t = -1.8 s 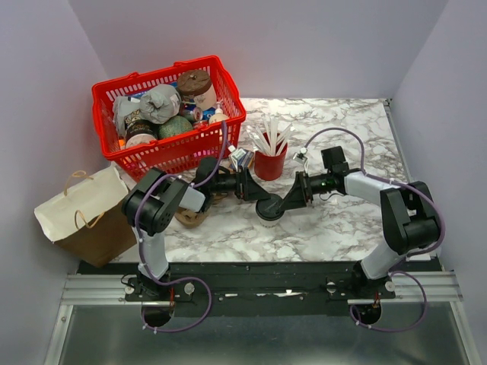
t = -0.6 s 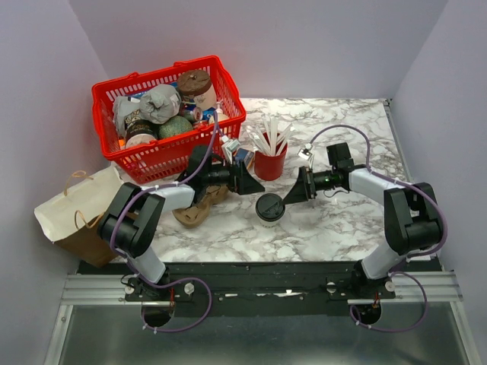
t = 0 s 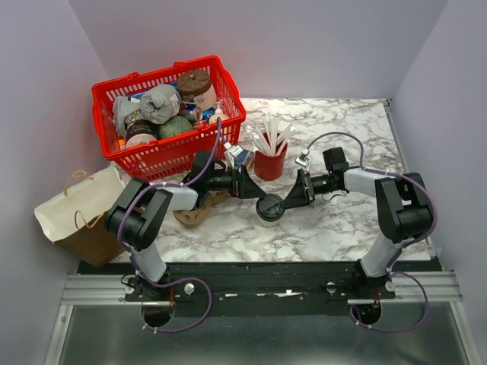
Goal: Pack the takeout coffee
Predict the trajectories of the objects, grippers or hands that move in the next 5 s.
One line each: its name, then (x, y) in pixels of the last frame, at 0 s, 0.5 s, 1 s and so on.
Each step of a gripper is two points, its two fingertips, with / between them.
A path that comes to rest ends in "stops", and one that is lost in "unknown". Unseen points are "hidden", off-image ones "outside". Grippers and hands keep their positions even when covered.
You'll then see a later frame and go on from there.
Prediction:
robot's left gripper: (258, 191)/(266, 194) (258, 196)/(265, 197) (262, 194)/(266, 196) (261, 189)/(266, 195) (262, 186)/(267, 194) (261, 183)/(266, 190) (251, 172)/(258, 189) (246, 185)/(251, 208) (255, 184)/(260, 207) (261, 189)/(264, 212) (262, 193)/(264, 215)
robot's right gripper: (282, 205)/(284, 207) (281, 205)/(284, 208) (282, 206)/(284, 208) (280, 206)/(284, 208) (282, 205)/(286, 202) (283, 202)/(287, 195) (286, 195)/(287, 173) (285, 210)/(280, 186) (282, 210)/(276, 186) (280, 213)/(274, 189) (279, 216)/(272, 193)

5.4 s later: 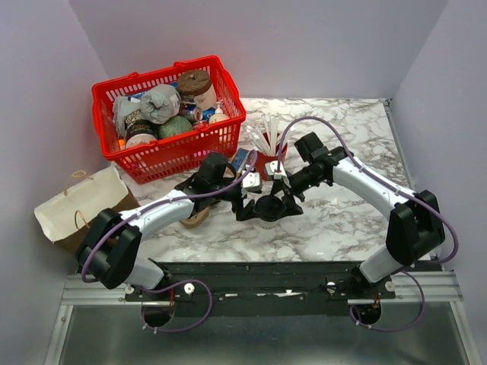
robot's left gripper: (263, 193)/(264, 215) (264, 195)/(265, 216) (265, 196)/(266, 217) (266, 198)/(266, 218) (267, 199)/(267, 217) (267, 198)/(268, 216) (265, 194)/(267, 216) (243, 186)/(250, 207) (238, 190)/(248, 206) (240, 191)/(251, 201) (239, 192)/(251, 201)

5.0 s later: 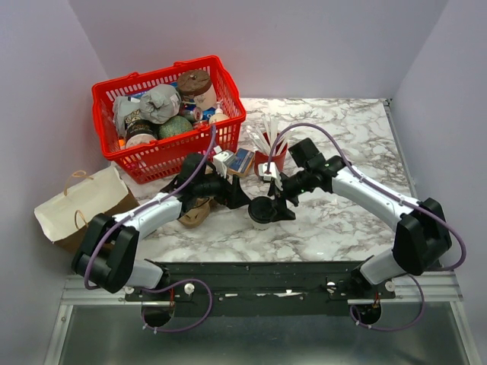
robot's right gripper: (270, 220)/(268, 196) (269, 221)/(266, 199) (269, 222)/(266, 199) (274, 215)/(274, 193) (274, 203)/(278, 190) (271, 199)/(276, 193) (267, 203)/(273, 198) (265, 205)/(271, 200) (264, 205)/(270, 201) (262, 203)/(264, 199) (260, 202)/(263, 198)

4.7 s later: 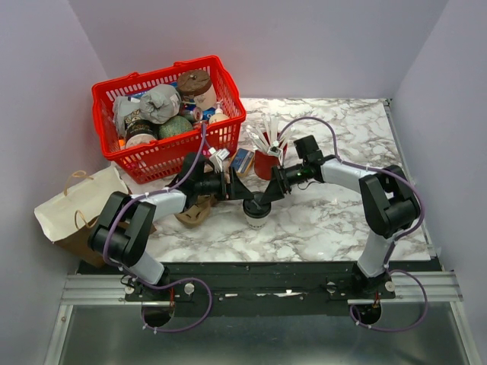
red cup of wrapped straws: (269, 156) (269, 156) (269, 153) (269, 152) (269, 151) (271, 146) (274, 140) stops
robot's left gripper: (242, 197)/(253, 196) (241, 198)/(251, 198) (242, 199)/(253, 201) (244, 200)/(255, 201) (245, 200)/(255, 201) (246, 198)/(256, 200) (249, 193)/(259, 196) (247, 182)/(258, 191) (225, 175)/(239, 186) (210, 164)/(227, 173) (210, 163)/(227, 171)
robot's right gripper: (260, 202)/(263, 198) (262, 203)/(265, 199) (260, 198)/(264, 196) (258, 196)/(262, 195) (258, 199)/(262, 197) (259, 199)/(261, 196) (265, 204)/(272, 208) (271, 199)/(278, 194) (272, 203)/(270, 177) (273, 218)/(261, 194) (271, 222)/(257, 200)

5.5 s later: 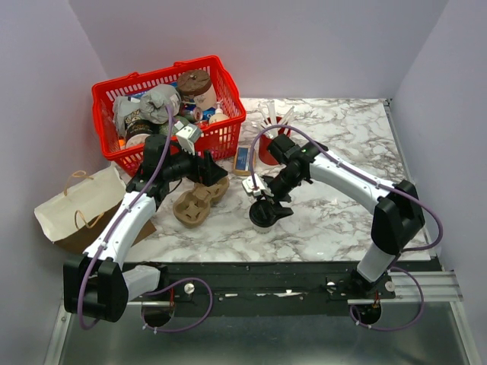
white coffee cup with black lid: (263, 217) (263, 217) (267, 214) (290, 199) (330, 184) (354, 183) (360, 185) stops
robot's left gripper: (210, 163)/(227, 171) (211, 164)/(227, 171) (211, 163)/(227, 170) (211, 162)/(228, 169) (214, 162)/(230, 167) (214, 160)/(230, 165) (208, 165)/(225, 174) (194, 169)/(207, 178) (194, 185)/(205, 193) (198, 189)/(208, 196) (200, 190)/(208, 196)
robot's right gripper: (270, 222)/(258, 201) (270, 223)/(258, 202) (272, 221)/(263, 200) (288, 205)/(287, 184) (329, 184)/(338, 167) (355, 183)/(368, 170) (355, 183)/(371, 169) (358, 171)/(377, 156) stops

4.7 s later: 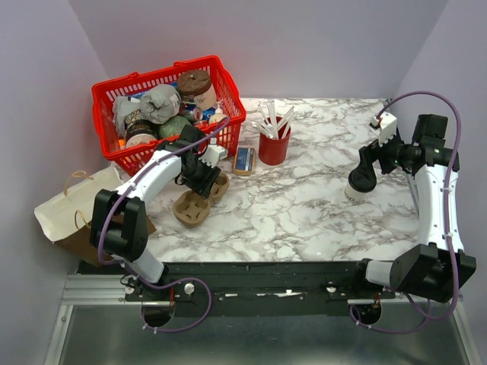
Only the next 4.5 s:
brown cardboard cup carrier: (201, 198) (202, 198) (203, 198) (204, 198) (204, 198) (205, 198) (204, 198) (211, 183) (232, 178) (269, 180)
robot's left gripper: (199, 190)/(209, 197) (200, 191)/(208, 196) (204, 192)/(206, 194) (200, 190)/(209, 197) (202, 192)/(211, 199) (205, 192)/(212, 198) (205, 193)/(211, 198) (196, 186)/(201, 192) (234, 172)/(237, 179) (273, 179)/(274, 186)
robot's right gripper: (357, 169)/(377, 155) (356, 170)/(375, 155) (355, 171)/(374, 157) (354, 172)/(374, 157) (354, 173)/(373, 159) (353, 173)/(372, 159) (353, 173)/(372, 159) (352, 174)/(371, 160) (354, 166)/(374, 154) (368, 155)/(394, 149)

